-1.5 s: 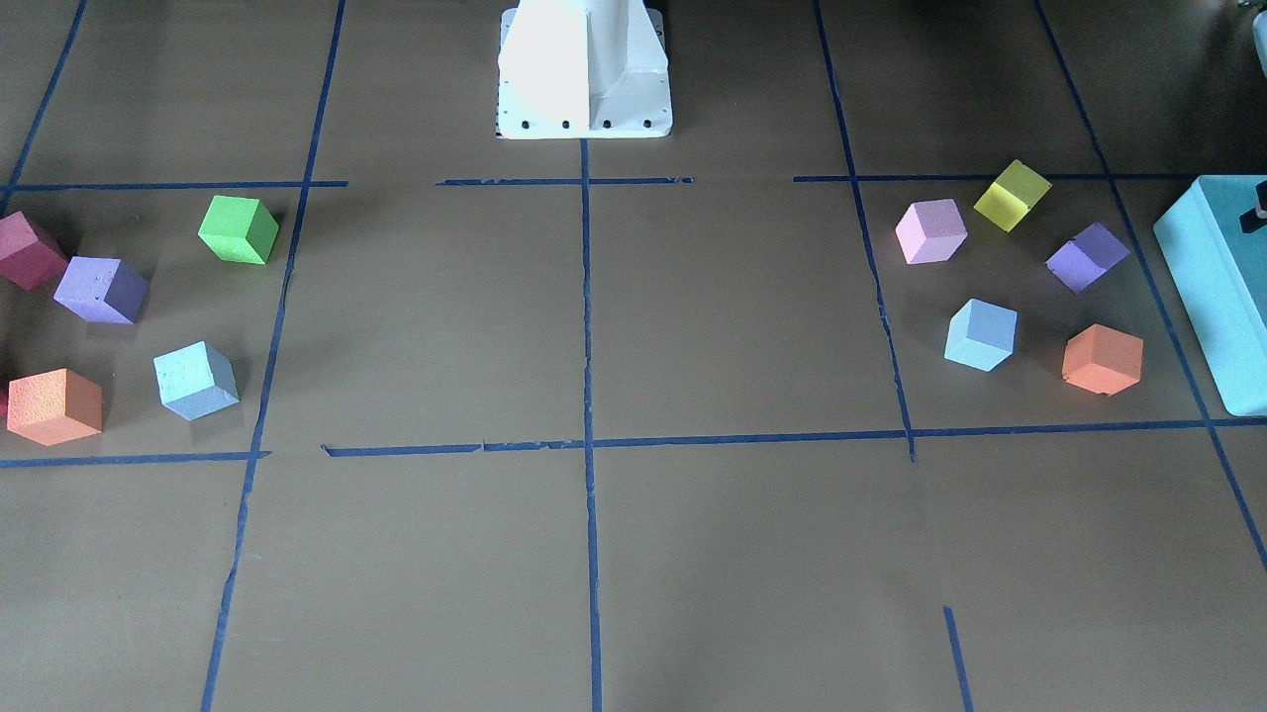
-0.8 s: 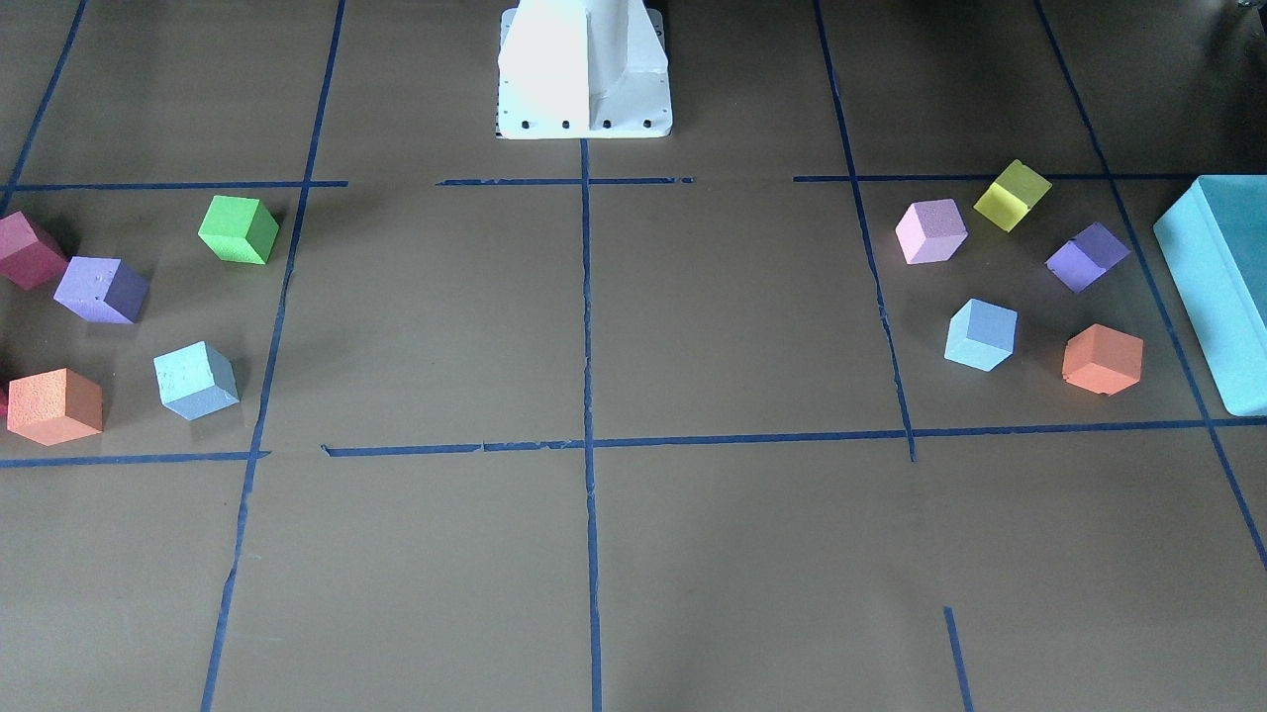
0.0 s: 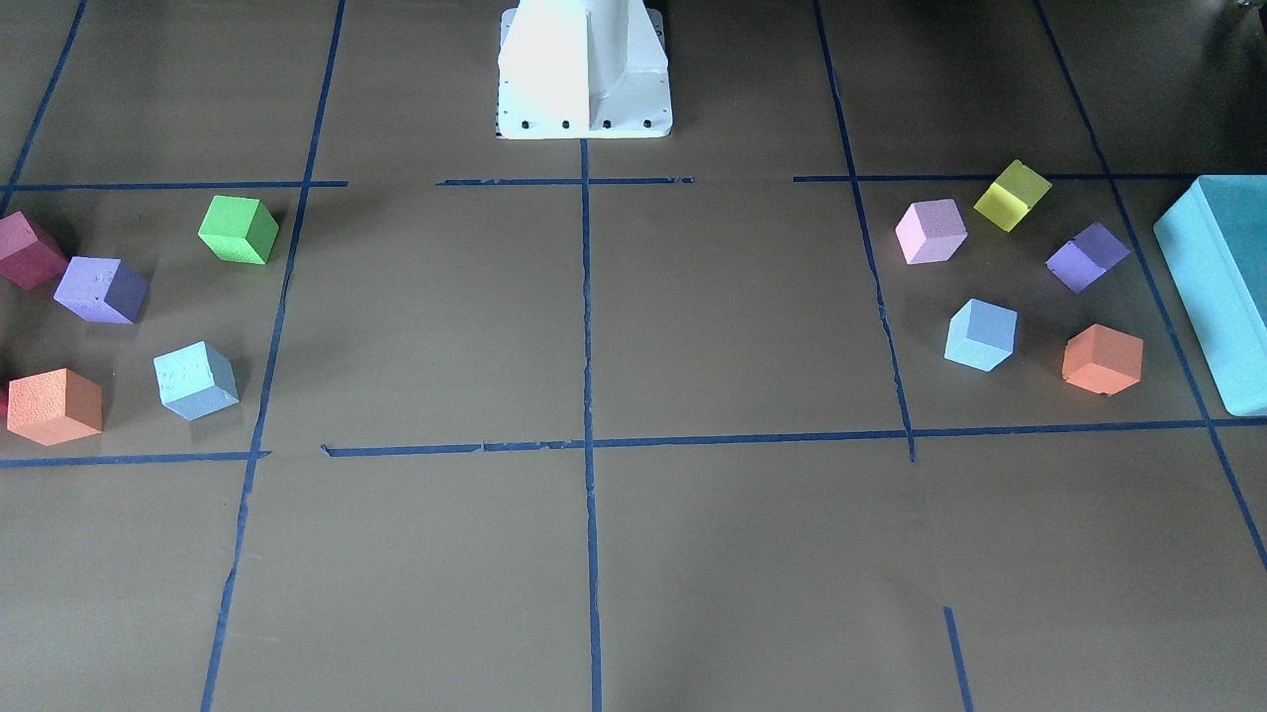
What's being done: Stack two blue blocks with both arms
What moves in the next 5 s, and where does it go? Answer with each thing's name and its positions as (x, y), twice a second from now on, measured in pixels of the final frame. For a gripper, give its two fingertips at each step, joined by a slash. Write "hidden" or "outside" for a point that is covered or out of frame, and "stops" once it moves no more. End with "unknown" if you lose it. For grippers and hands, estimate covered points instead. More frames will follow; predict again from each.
light blue block: (196, 380) (196, 380) (196, 380) (196, 380) (198, 380) (200, 381) (202, 382) (325, 375) (469, 367) (567, 358) (581, 348)
robot's right gripper: outside outside (111, 370)/(28, 391) (186, 367)/(106, 390) (215, 361)/(138, 385) (228, 360)/(157, 383) (220, 370)/(166, 387) (308, 372)/(263, 385) (527, 361)/(485, 363) (589, 350)/(552, 350) (603, 339)/(565, 339)

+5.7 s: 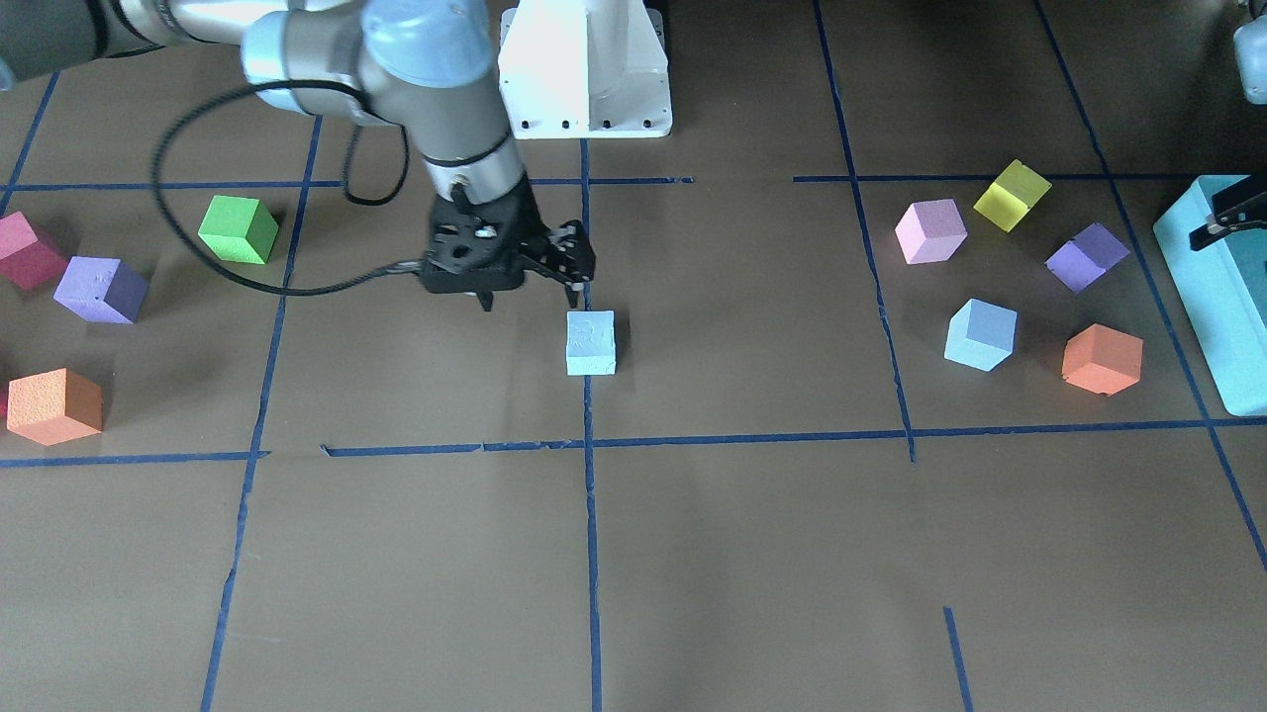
light blue block: (980, 334) (980, 334) (980, 334) (980, 334) (980, 334) (978, 336) (890, 344) (789, 344) (663, 324) (610, 318) (601, 320)
robot's left gripper: (1246, 282)/(1176, 254) (1119, 322)/(1049, 289) (1058, 350)/(991, 322) (1031, 352)/(965, 327) (1017, 349)/(954, 324) (995, 348)/(950, 330) (944, 352)/(905, 340) (788, 337)/(745, 331) (658, 313)/(615, 308) (623, 311)/(581, 306) (618, 320)/(576, 316)
robot's right gripper: (571, 304)/(494, 308) (372, 293)/(288, 299) (320, 305)/(235, 313) (316, 321)/(232, 328) (312, 327)/(229, 332) (309, 328)/(226, 333) (290, 331)/(205, 337) (247, 335)/(159, 341) (209, 322)/(119, 328) stops

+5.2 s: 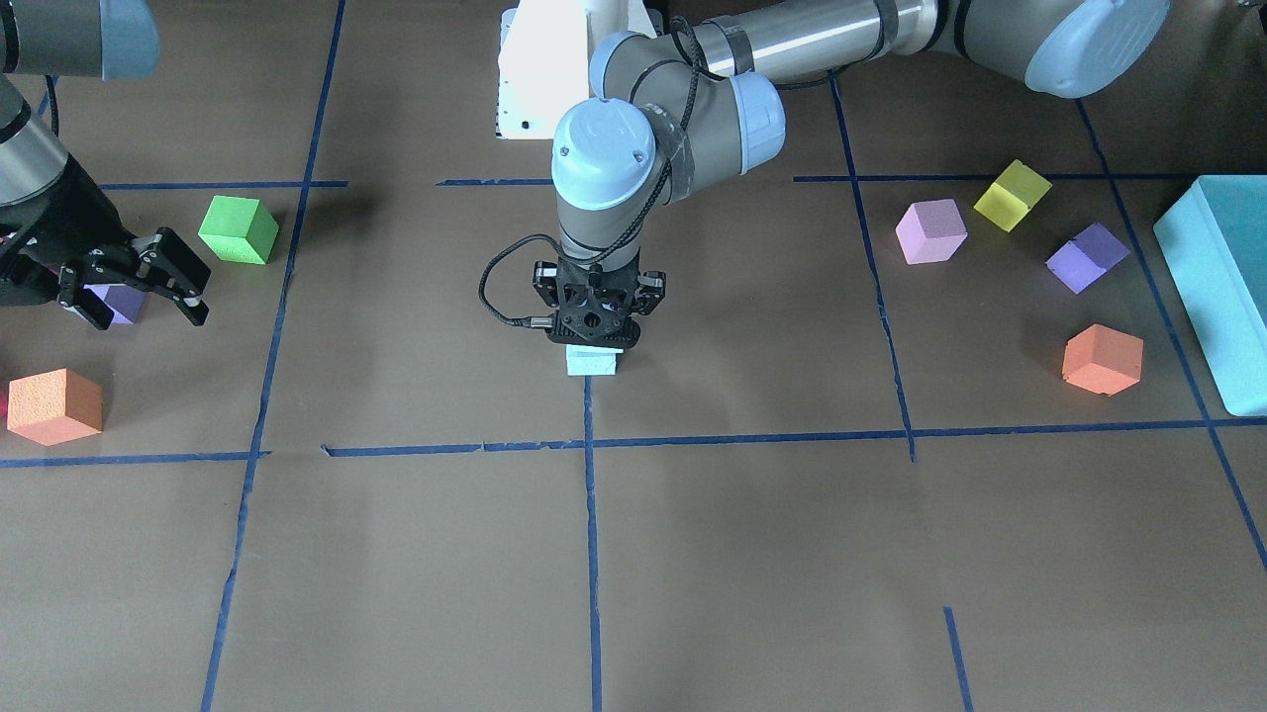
robot's left gripper: (616, 323)/(575, 319) (610, 325)/(569, 320) (608, 327)/(566, 322) (609, 327)/(568, 323) (613, 328)/(571, 323) (624, 309)/(548, 299) (807, 263)/(718, 246) (1112, 285)/(1019, 265) outside/(1253, 282) outside outside
robot's right gripper: (200, 319)/(111, 323) (199, 319)/(111, 323) (198, 322)/(110, 325) (198, 324)/(110, 327) (197, 325)/(110, 328) (197, 332)/(111, 337) (147, 349)/(62, 356) outside outside outside outside

